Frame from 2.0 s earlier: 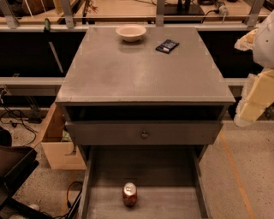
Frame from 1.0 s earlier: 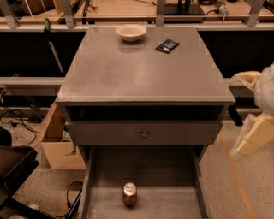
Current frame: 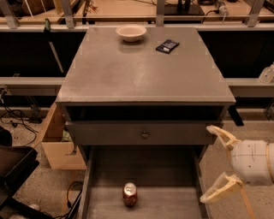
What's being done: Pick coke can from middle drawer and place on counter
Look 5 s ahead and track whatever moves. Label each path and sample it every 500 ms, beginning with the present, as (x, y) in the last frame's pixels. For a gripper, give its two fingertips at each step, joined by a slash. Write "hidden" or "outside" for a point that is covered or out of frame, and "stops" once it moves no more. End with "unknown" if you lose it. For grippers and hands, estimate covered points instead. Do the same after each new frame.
white gripper with beige fingers: (207, 128)/(201, 200) (206, 127)/(202, 200) (195, 134)/(191, 202) (173, 148)/(168, 208) (156, 156)/(150, 210) (146, 160)/(140, 212) (137, 164)/(131, 214) (131, 166)/(128, 216) (125, 169)/(124, 217) (125, 172)/(123, 215) (121, 179)/(119, 207)

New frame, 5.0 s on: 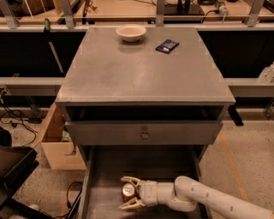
red coke can: (129, 195) (129, 196) (128, 196) (127, 192) (130, 183) (132, 167) (131, 144) (130, 138) (125, 106) (114, 76) (100, 51)
white gripper with beige fingers: (121, 179)/(119, 207) (120, 182)/(118, 204) (119, 184)/(118, 202) (117, 181)/(116, 200) (118, 171)/(117, 191) (120, 153)/(117, 174) (119, 127)/(113, 148) (117, 120)/(112, 141) (111, 88)/(107, 106) (101, 57)/(97, 71) (88, 30)/(83, 41)

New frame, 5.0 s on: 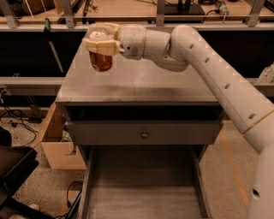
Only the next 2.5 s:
red coke can: (100, 51) (95, 56) (89, 61) (86, 65) stops
white gripper with beige fingers: (88, 30)/(83, 41) (84, 35)/(78, 46) (79, 41)/(72, 51) (76, 44)/(68, 54) stops

